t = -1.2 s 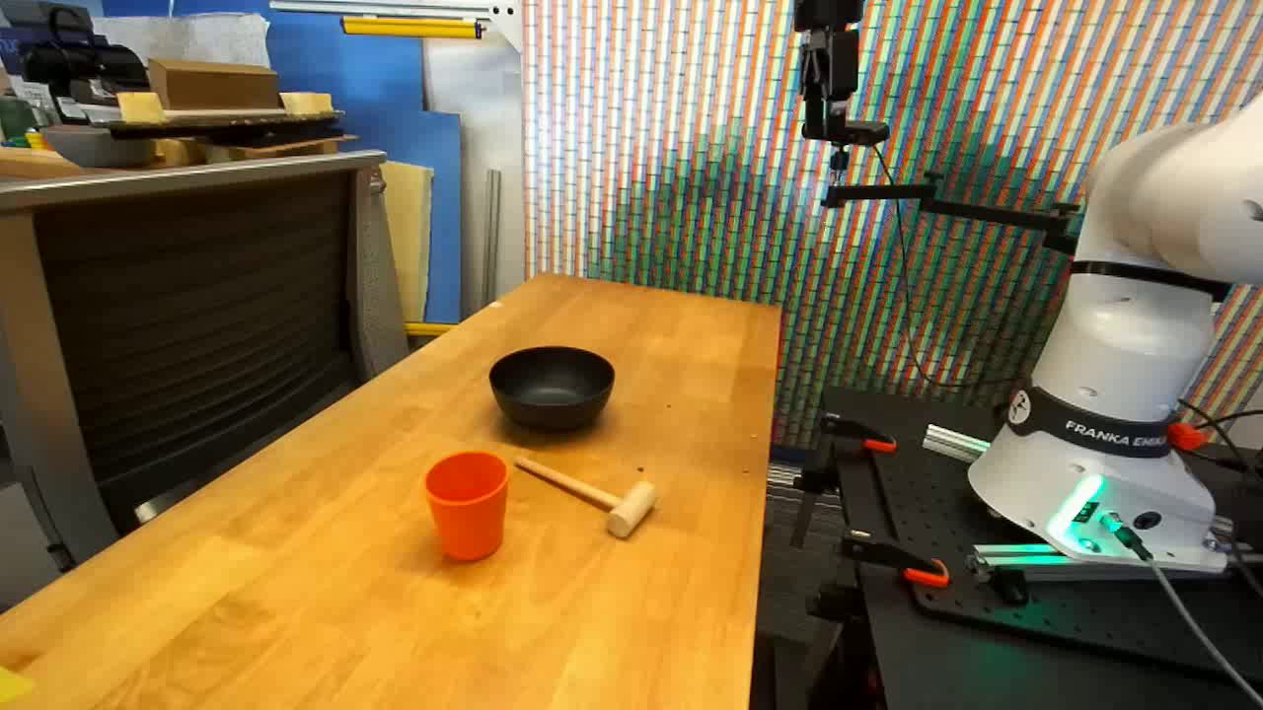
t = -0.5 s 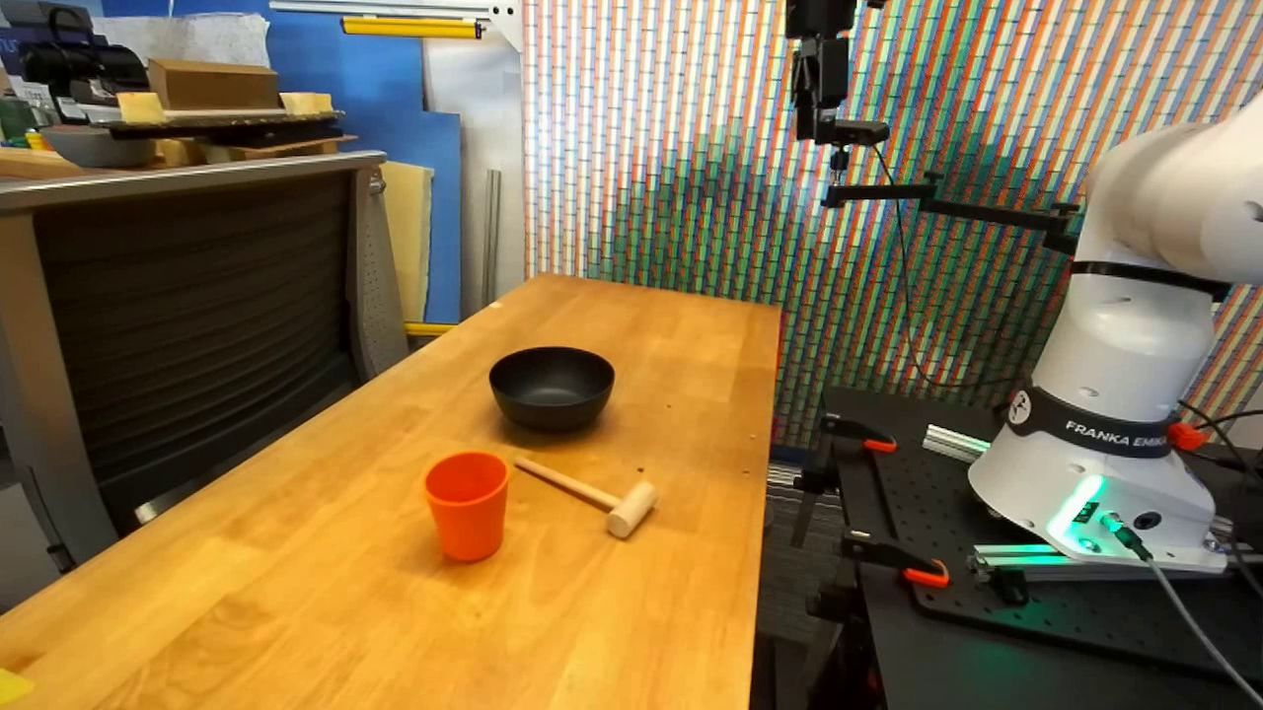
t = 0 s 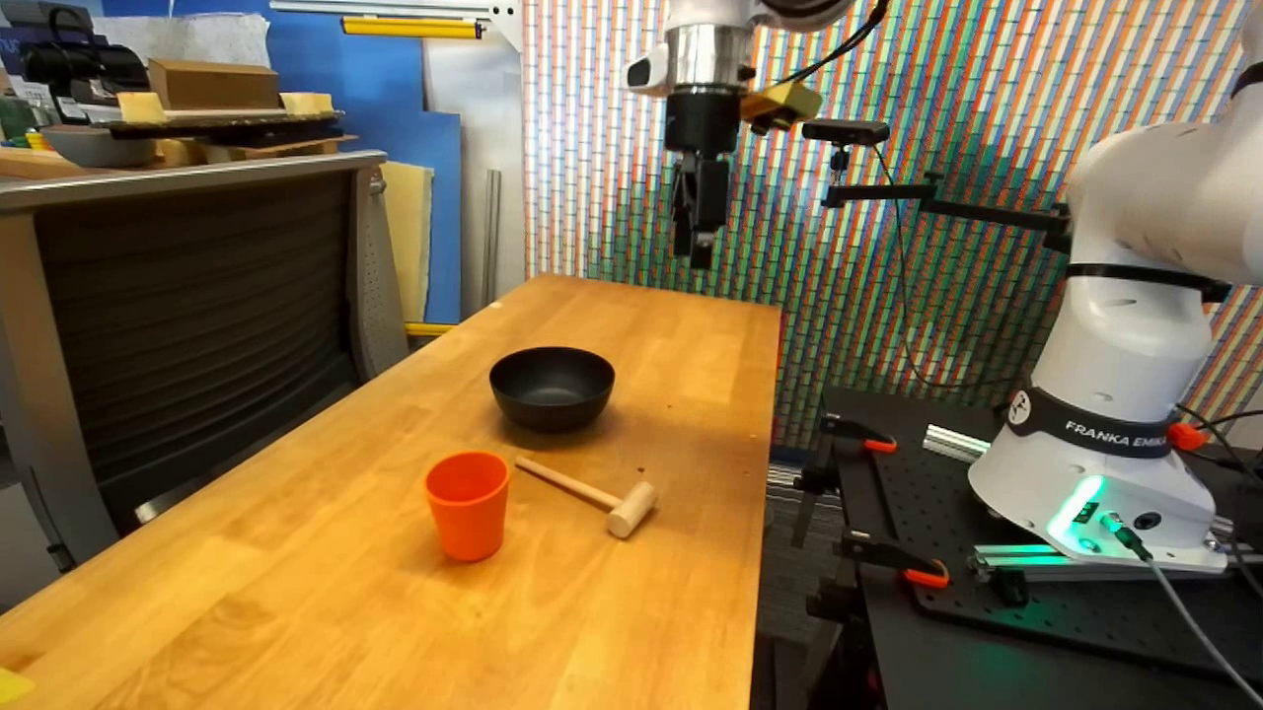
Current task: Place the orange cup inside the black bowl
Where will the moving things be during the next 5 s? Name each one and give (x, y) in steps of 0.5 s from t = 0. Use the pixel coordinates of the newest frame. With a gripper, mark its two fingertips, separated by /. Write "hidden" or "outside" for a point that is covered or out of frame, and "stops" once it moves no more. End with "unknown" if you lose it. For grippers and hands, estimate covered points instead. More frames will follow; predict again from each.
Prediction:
orange cup: (468, 505) (468, 505) (468, 505) (468, 505) (488, 501) (489, 456) (486, 403) (531, 268) (575, 328) (606, 391) (595, 399)
black bowl: (553, 389) (553, 389) (553, 389) (553, 389) (553, 389) (553, 389) (553, 389) (553, 389) (579, 390) (603, 393) (608, 404)
gripper: (682, 256)/(700, 269) (625, 391)/(656, 424) (556, 459)/(598, 503) (492, 467)/(540, 517) (505, 514)/(536, 546) (502, 523)/(508, 529) (498, 438)/(502, 442) (530, 274)/(532, 278) (609, 339)/(610, 343) (611, 411)/(612, 415) (595, 412)/(601, 424)

